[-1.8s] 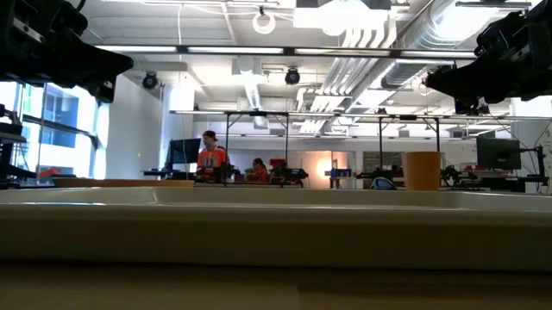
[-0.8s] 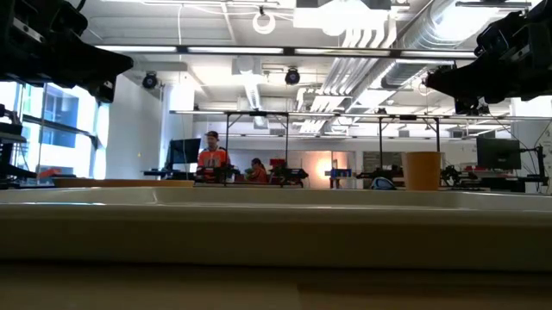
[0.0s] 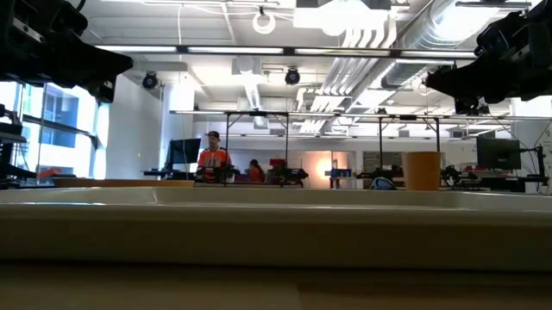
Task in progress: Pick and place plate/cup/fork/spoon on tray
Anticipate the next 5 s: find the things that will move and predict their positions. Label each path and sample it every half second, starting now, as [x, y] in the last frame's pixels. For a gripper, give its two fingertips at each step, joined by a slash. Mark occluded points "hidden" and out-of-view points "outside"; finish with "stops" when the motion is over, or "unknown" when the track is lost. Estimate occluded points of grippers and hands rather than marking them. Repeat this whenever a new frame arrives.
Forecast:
robot's left gripper: [131, 63]/[131, 63] [131, 63]/[131, 63] [131, 63]/[131, 63] [131, 64]/[131, 63] [131, 63]/[131, 63] [135, 21]/[135, 21] [167, 7]/[167, 7] [185, 64]/[188, 62] [182, 115]/[195, 111] [161, 157]/[173, 159] [144, 172]/[157, 174]

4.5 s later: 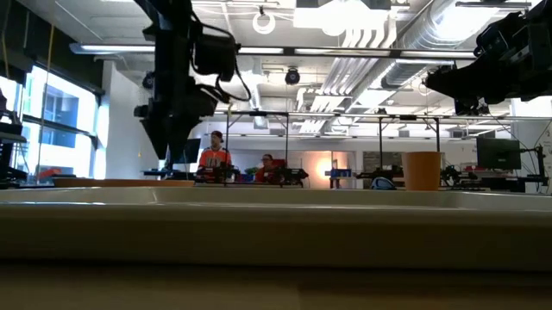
orange plate: [123, 187] [123, 187] [123, 187] [124, 183] [163, 152] [243, 96] [323, 39] [338, 89] [330, 160] [328, 176] [326, 192]
robot's left gripper: [161, 157]/[173, 159] [144, 172]/[157, 174] [134, 188]/[145, 190] [141, 187]/[141, 188] [185, 130]/[185, 130] [239, 52]/[239, 52] [238, 27]/[238, 27] [210, 76]/[209, 76] [203, 150]/[198, 151] [208, 153]/[178, 156] [251, 50]/[213, 28]

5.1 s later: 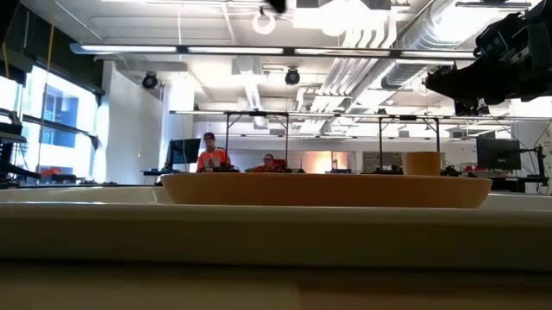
orange cup: [422, 175] [422, 175] [422, 175] [422, 175] [422, 175] [422, 175] [422, 175] [422, 175] [422, 175] [424, 168] [420, 141]
robot's left gripper: [274, 14]/outside outside outside outside outside outside outside stops
robot's right gripper: [426, 87]/[426, 87] [425, 87]/[425, 87] [425, 87]/[425, 88] [425, 67]/[425, 67] outside outside outside/[403, 17] [415, 112]/[430, 113] [409, 158]/[420, 157] [415, 172]/[419, 171] [401, 119]/[401, 119]

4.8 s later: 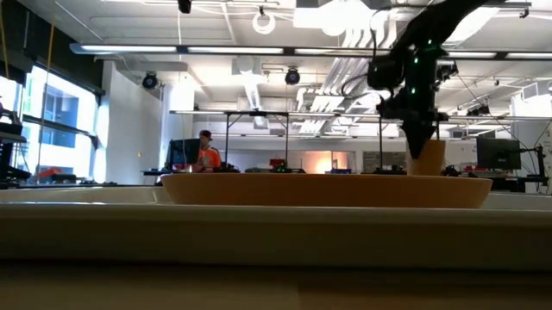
orange cup: [425, 164] [412, 106] [398, 49] [430, 119] [430, 135] [429, 151] [428, 162] [425, 166] stops
robot's right gripper: [414, 156]/[415, 156] [386, 57]/[387, 57] [396, 33]/[396, 33] [437, 108]/[437, 108] [427, 144]/[427, 144] [422, 149]/[422, 149] [418, 149]/[420, 150] [418, 144]/[425, 151] [418, 144]/[425, 152] [420, 104]/[425, 120] outside/[383, 5]

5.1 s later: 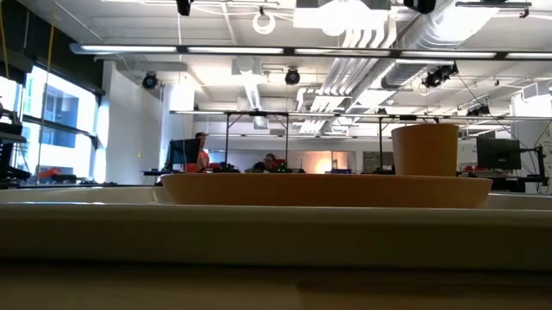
orange plate: [326, 195] [326, 195] [326, 195] [326, 195] [326, 195] [306, 195] [280, 195] [273, 195] stops
orange cup: [425, 166] [425, 166] [425, 166] [425, 166] [425, 166] [422, 166] [415, 167] stops
robot's right gripper: outside outside [498, 26]/[496, 30] outside [497, 185]/[497, 185] [460, 197]/[460, 197] [421, 184]/[421, 184] outside outside outside outside

